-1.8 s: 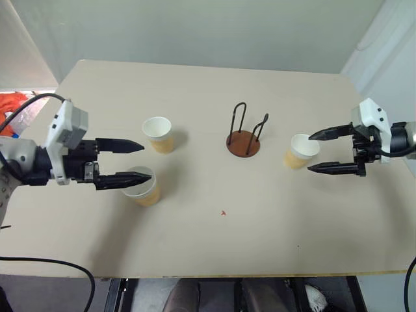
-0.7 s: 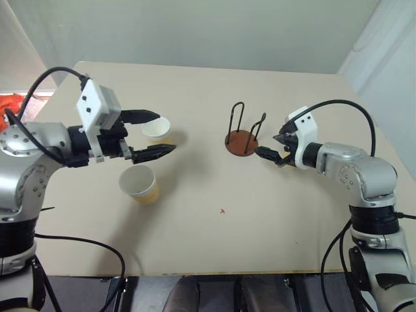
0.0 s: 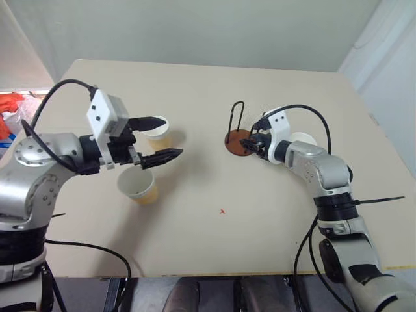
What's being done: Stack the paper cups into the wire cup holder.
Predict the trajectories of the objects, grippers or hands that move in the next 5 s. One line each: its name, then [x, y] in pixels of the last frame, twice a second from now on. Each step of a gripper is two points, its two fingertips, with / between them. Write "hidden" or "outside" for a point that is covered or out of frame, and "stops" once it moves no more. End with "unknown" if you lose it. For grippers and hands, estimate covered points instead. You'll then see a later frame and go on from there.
wire cup holder with wooden base: [244, 133] [237, 153] [227, 183] [223, 201] [223, 200] [223, 201] [222, 200] [222, 199] [220, 198] stops
white and tan paper cup: [300, 150] [301, 150] [297, 149] [296, 148] [297, 147] [298, 144] [299, 136] [269, 138] [237, 153] [229, 166] [222, 182]
white and tan paper cup: [138, 185] [139, 185] [141, 181] [144, 177] [144, 176] [142, 179] [141, 178] [141, 178] [139, 177] stops
left gripper: [166, 122]/[183, 150] [168, 129]/[183, 158] [174, 152]/[184, 182] [175, 158]/[183, 190] [178, 143]/[188, 175] [186, 137]/[196, 170] [179, 137]/[190, 171] [177, 142]/[187, 175] [178, 148]/[188, 180] [175, 149]/[185, 181] [161, 148]/[170, 181]
right gripper: [250, 136]/[240, 142] [246, 157]/[244, 160] [239, 185]/[239, 190] [250, 194]/[253, 211] [280, 164]/[284, 194] [292, 136]/[293, 161] [298, 136]/[296, 148] [279, 144]/[275, 154] [252, 162]/[250, 172] [240, 170]/[242, 182] [220, 149]/[239, 178]

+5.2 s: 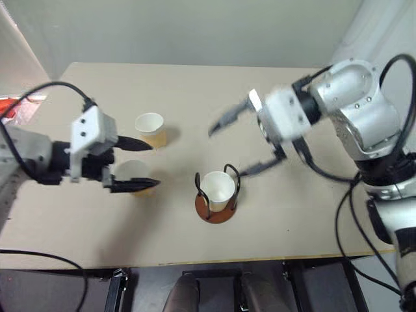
wire cup holder with wooden base: [216, 198] [216, 197] [216, 197] [218, 196] [223, 195] [222, 194] [225, 194] [228, 194] [229, 194] [228, 193] [236, 195]
white and tan paper cup: [218, 190] [217, 190] [217, 190] [219, 189] [224, 189] [223, 187] [226, 187] [230, 187] [232, 188] [229, 187] [239, 189]
white and tan paper cup: [135, 178] [134, 178] [133, 178] [156, 157] [206, 107] [244, 126] [239, 146] [231, 164] [234, 182] [231, 183] [240, 185]
white and tan paper cup: [151, 130] [151, 129] [150, 129] [153, 128] [160, 127] [158, 128] [161, 127] [164, 127] [167, 127] [165, 127] [172, 126]
left gripper: [153, 148]/[161, 182] [148, 161]/[151, 187] [142, 175]/[142, 191] [156, 162]/[158, 170] [200, 112]/[203, 123] [236, 133]/[236, 143] [230, 152]/[229, 161] [222, 171]/[219, 177] [235, 171]/[212, 185] [208, 104]/[196, 131] [184, 113]/[176, 130]
right gripper: [209, 135]/[238, 175] [210, 132]/[226, 172] [210, 129]/[214, 170] [243, 131]/[240, 170] [317, 145]/[310, 179] [343, 127]/[333, 178] [343, 125]/[330, 175] [341, 125]/[326, 172] [341, 127]/[325, 174] [328, 117]/[315, 162] [320, 123]/[308, 166]

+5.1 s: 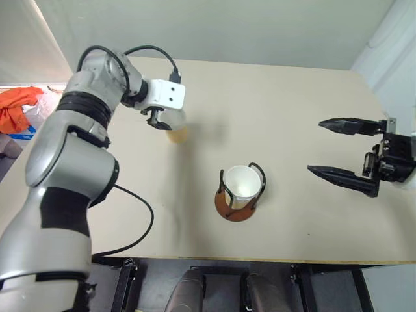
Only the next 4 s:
white and tan paper cup: [174, 125] [179, 122] [201, 111] [251, 111] [252, 159] [246, 162] [247, 167] [247, 180] [245, 180]
left gripper: [179, 114]/[172, 129] [182, 124]/[180, 129] [196, 112]/[196, 117] [234, 113]/[233, 120] [235, 159]/[232, 163] [230, 160]/[227, 164] [239, 154]/[223, 165] [222, 150]/[196, 175] [142, 159]/[144, 185]
right gripper: [318, 124]/[307, 167] [331, 125]/[316, 169] [333, 126]/[319, 170] [350, 138]/[335, 179] [363, 144]/[344, 186] [366, 144]/[344, 185] [364, 141]/[342, 182] [352, 137]/[335, 175] [333, 131]/[324, 161]

